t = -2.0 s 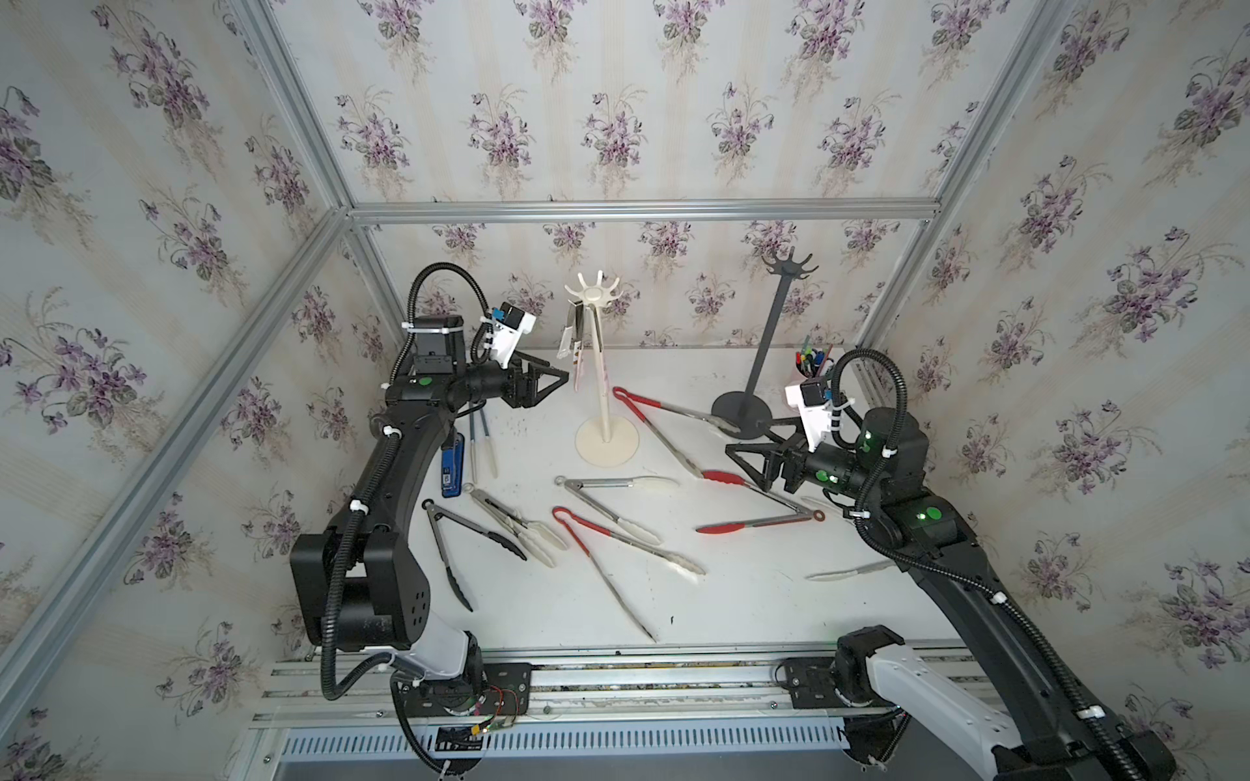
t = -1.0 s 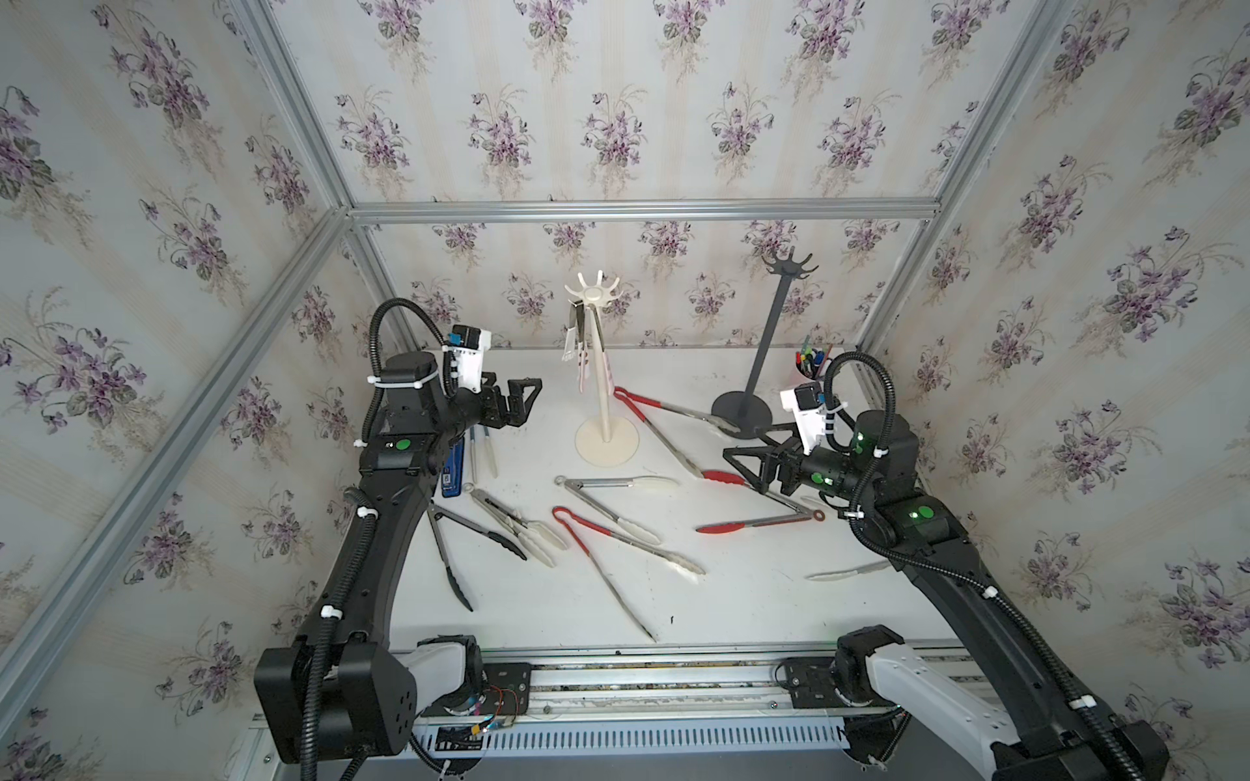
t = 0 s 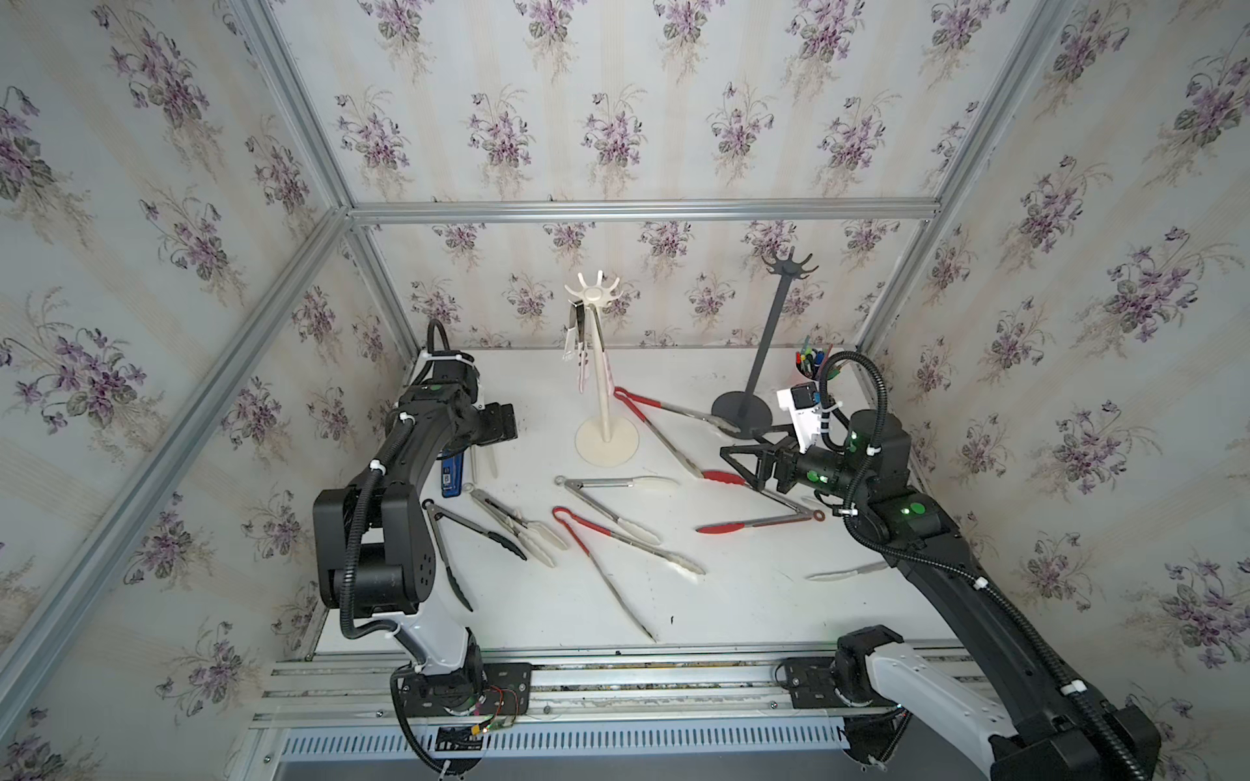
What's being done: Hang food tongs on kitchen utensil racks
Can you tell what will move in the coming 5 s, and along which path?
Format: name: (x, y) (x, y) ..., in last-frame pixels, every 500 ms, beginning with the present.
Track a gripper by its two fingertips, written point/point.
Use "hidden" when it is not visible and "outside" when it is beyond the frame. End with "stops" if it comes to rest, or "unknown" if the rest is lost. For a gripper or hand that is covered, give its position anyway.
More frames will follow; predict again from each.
blue tongs with cream tips: (478, 433) (478, 433) (478, 433) (480, 432) (488, 420) (498, 387) (513, 346) (519, 316) (533, 312) (543, 316) (551, 326)
robot's left gripper: (472, 440)/(515, 430) (479, 444)/(514, 433) (483, 449)/(510, 441) (492, 453)/(502, 449) (498, 447)/(502, 446) (503, 415)/(507, 414) (515, 385)/(519, 386) (524, 362)/(526, 362) (536, 360)/(537, 361) (544, 364)/(545, 365) (550, 376)/(550, 377)

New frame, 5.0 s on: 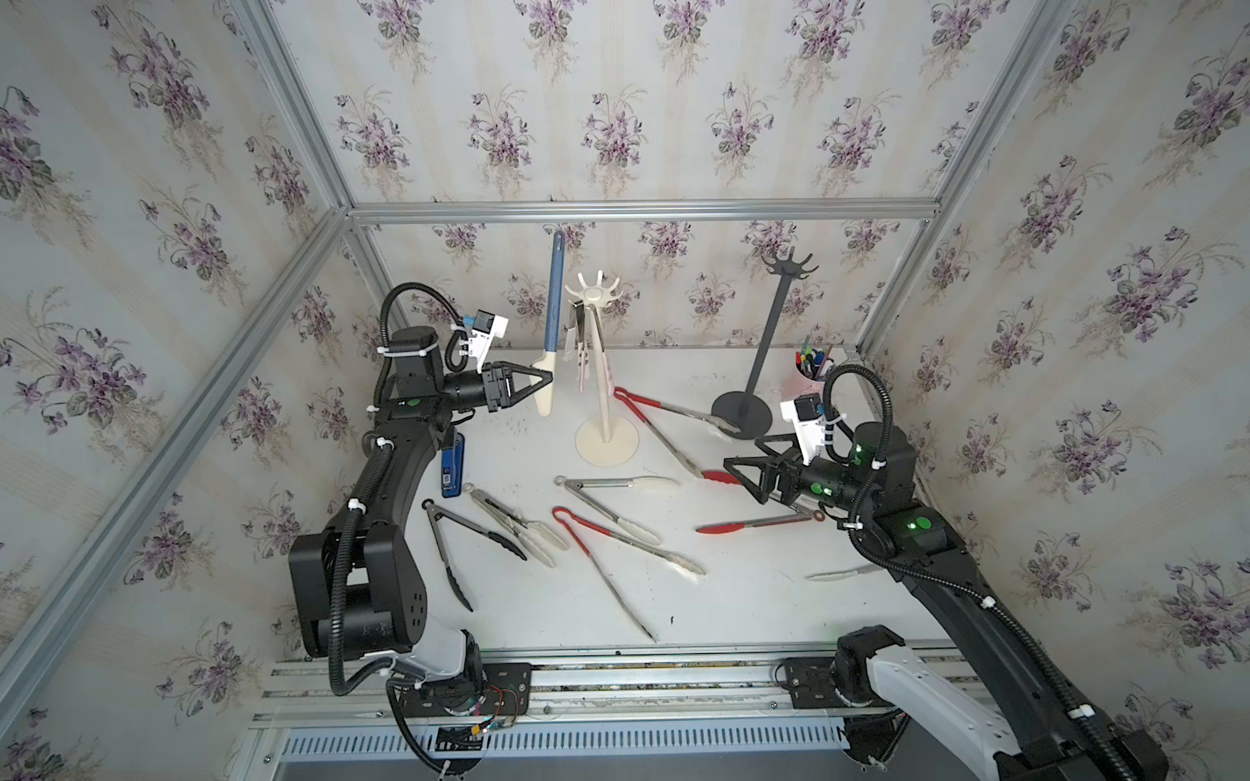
robot's left gripper: (550, 376)/(550, 377) (556, 383)/(556, 384) (558, 387)/(558, 388) (560, 395)/(561, 396) (556, 393)/(563, 397) (539, 370)/(555, 376) (512, 306)/(543, 314) (510, 287)/(543, 289) (523, 273)/(559, 276) (530, 271)/(568, 276) (488, 276)/(542, 278)

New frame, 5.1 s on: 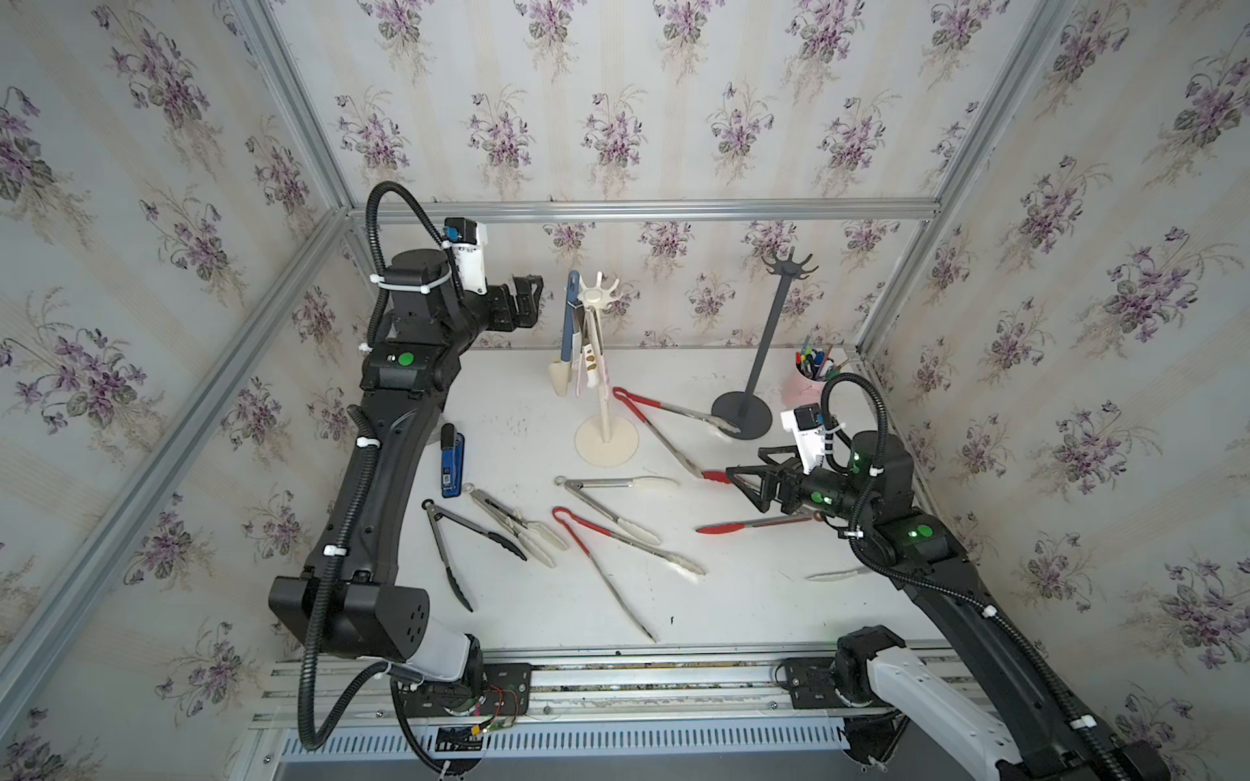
steel tongs with red tips: (758, 506) (758, 506) (758, 506) (758, 506) (758, 506) (757, 506) (754, 506) (752, 508) (754, 506) (752, 488) (752, 467)
steel tongs with cream tips: (865, 549) (865, 549) (865, 549) (865, 549) (865, 549) (865, 549) (865, 549) (850, 523) stops
robot's left gripper: (485, 279)/(540, 281) (465, 321)/(524, 325) (468, 388)/(524, 391) (501, 432)/(552, 443) (536, 453)/(581, 485) (535, 460)/(581, 493) (536, 460)/(582, 491) (537, 461)/(583, 491) stops
robot's right gripper: (729, 470)/(759, 453) (723, 477)/(753, 469) (724, 486)/(754, 489) (743, 518)/(768, 535) (749, 520)/(771, 538) (750, 519)/(767, 534) (754, 519)/(764, 529) (760, 521)/(764, 525) (768, 516)/(771, 518) (768, 492)/(771, 493) (768, 467)/(771, 467)

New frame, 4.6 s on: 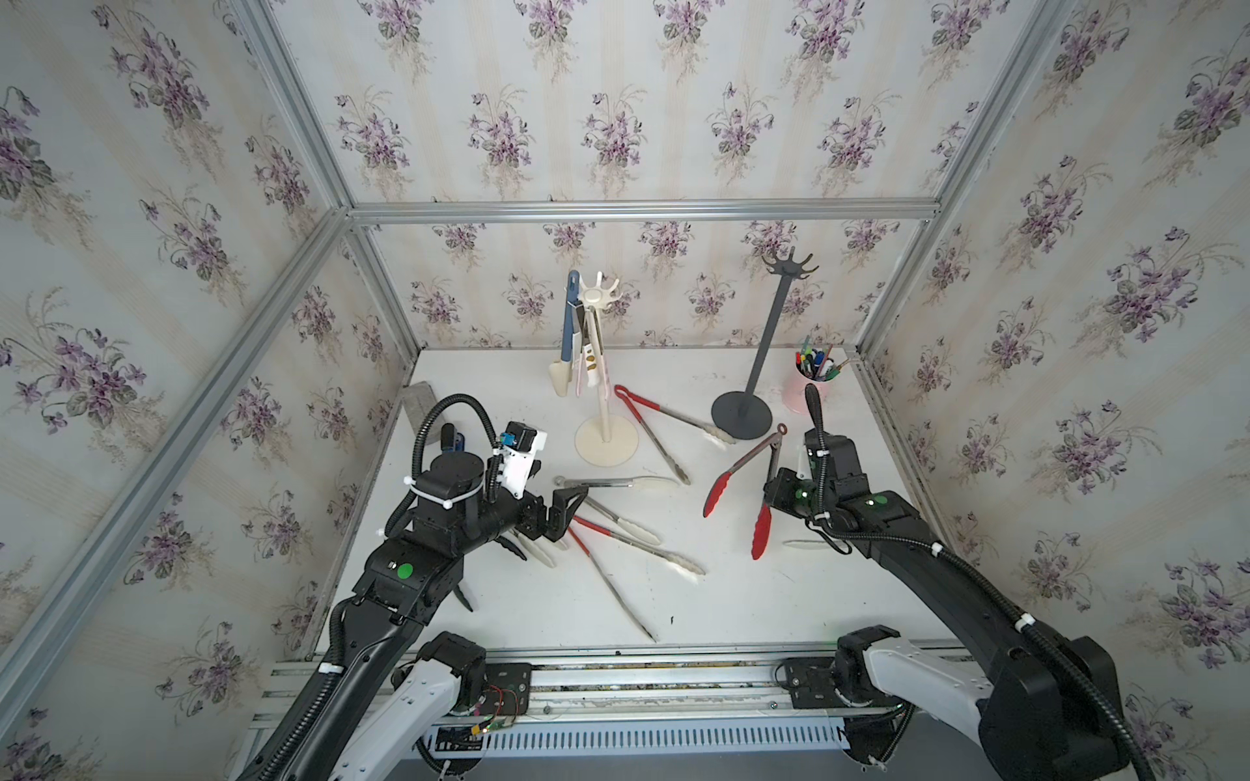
steel tongs with red tips: (752, 484) (752, 463) (743, 450) (728, 436) (710, 416) (689, 399) (667, 382) (649, 374) (637, 374) stops
robot's left gripper: (541, 464)/(586, 491) (541, 470)/(586, 496) (540, 469)/(585, 496) (534, 464)/(581, 495) (530, 447)/(577, 486) (525, 444)/(573, 486) (523, 445)/(571, 488) (522, 448)/(570, 490) (518, 451)/(567, 494) stops
robot's right gripper: (768, 487)/(771, 489) (769, 462)/(772, 462) (756, 448)/(759, 446) (740, 432)/(743, 429) (724, 406)/(726, 404) (698, 389)/(700, 387) (672, 374)/(674, 371) (655, 361)/(657, 358) (643, 365)/(645, 362) stops

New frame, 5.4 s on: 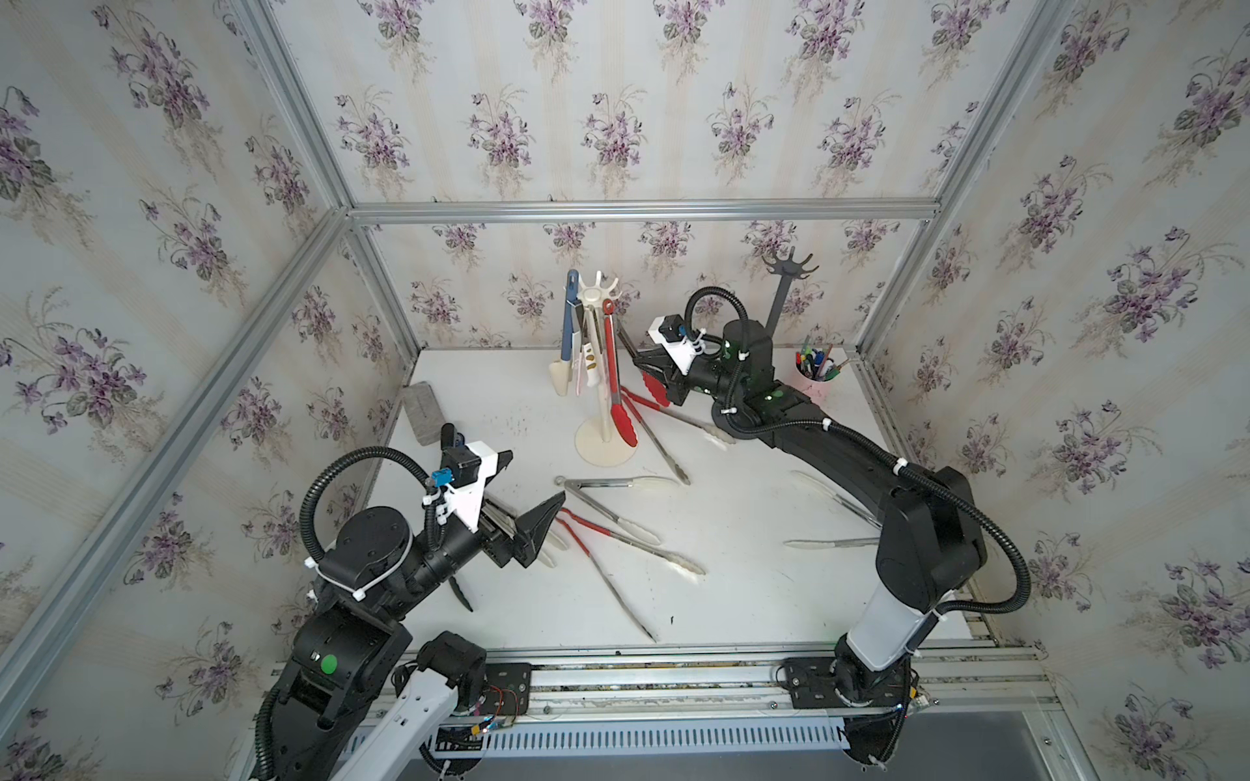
robot's right gripper: (636, 359)/(638, 356) (636, 363)/(638, 360) (641, 378)/(655, 359) (659, 388)/(677, 373) (664, 414)/(679, 405) (662, 432)/(675, 427) (661, 440)/(673, 435) (651, 441)/(661, 438) (654, 445)/(661, 443) (656, 443)/(657, 443) (658, 430)/(659, 430)

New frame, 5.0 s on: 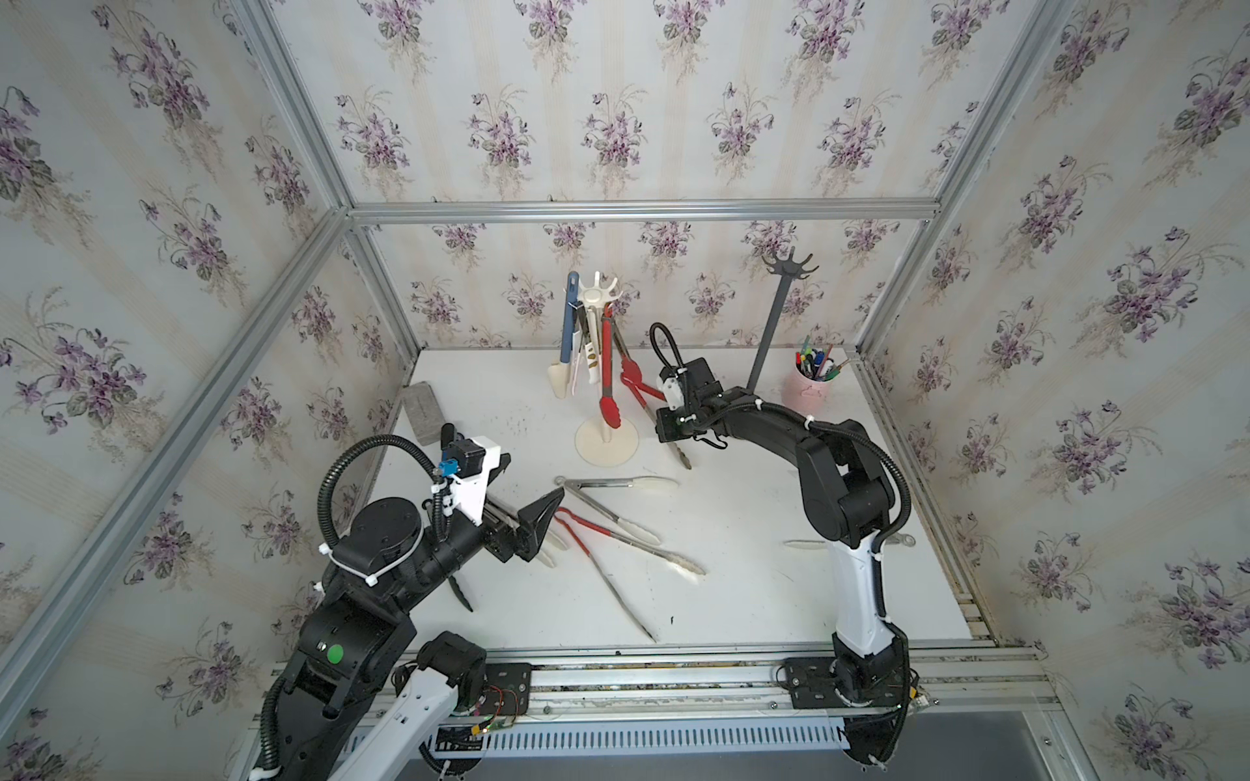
red-handled steel tongs: (668, 410) (689, 396) (684, 373) (675, 344) (672, 326) (670, 314) (670, 316) (669, 322) (667, 332) (666, 337) (666, 344)
robot's right gripper: (659, 429)/(660, 428) (675, 414)/(676, 414) (670, 391)/(671, 391) (666, 364)/(667, 364) (665, 351)/(666, 351) (665, 344)/(666, 344) (666, 348)/(666, 348) (666, 358)/(666, 357) (665, 368)/(665, 367) (665, 373)/(665, 372) (666, 378)/(666, 378)

